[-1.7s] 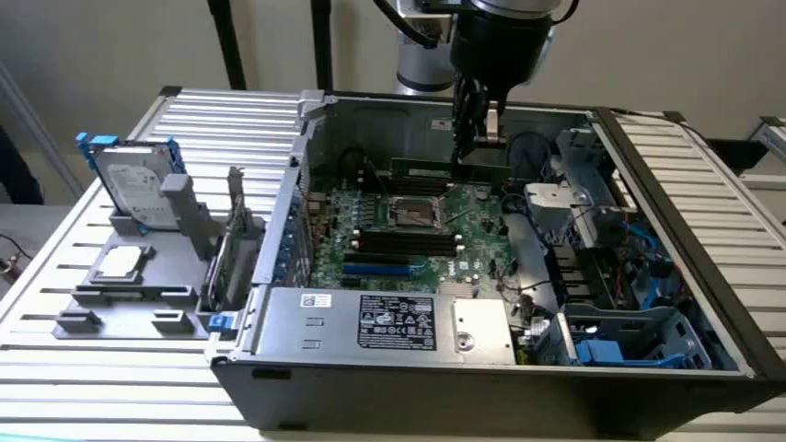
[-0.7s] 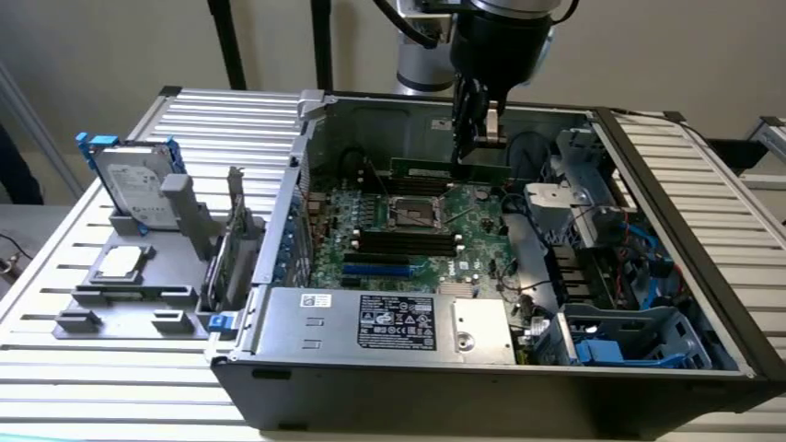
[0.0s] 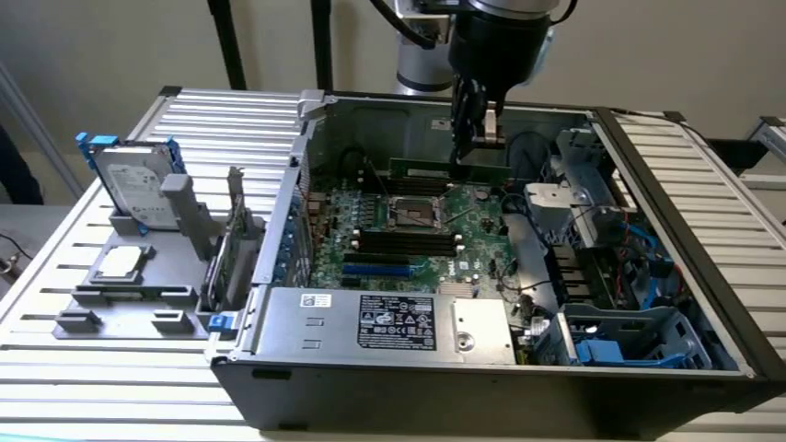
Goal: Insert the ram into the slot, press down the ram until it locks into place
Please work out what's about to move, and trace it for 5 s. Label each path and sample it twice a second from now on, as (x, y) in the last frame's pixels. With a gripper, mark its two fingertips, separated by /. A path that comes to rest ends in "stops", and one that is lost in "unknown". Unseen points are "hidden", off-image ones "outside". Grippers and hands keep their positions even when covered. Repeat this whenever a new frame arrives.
green RAM stick: (448, 172) (439, 178) (432, 184) (429, 190) (425, 196) (422, 202) (420, 207) (419, 212) (419, 217) stops
gripper: (457, 165)/(457, 166) (445, 169)/(445, 171) (441, 175)/(441, 176) (436, 180)/(436, 182) (431, 185)/(431, 187) (429, 191)/(429, 193) (428, 196)/(428, 198) (427, 202)/(427, 203) (425, 206)/(426, 208) (424, 210)/(424, 212) (423, 213)/(423, 215)

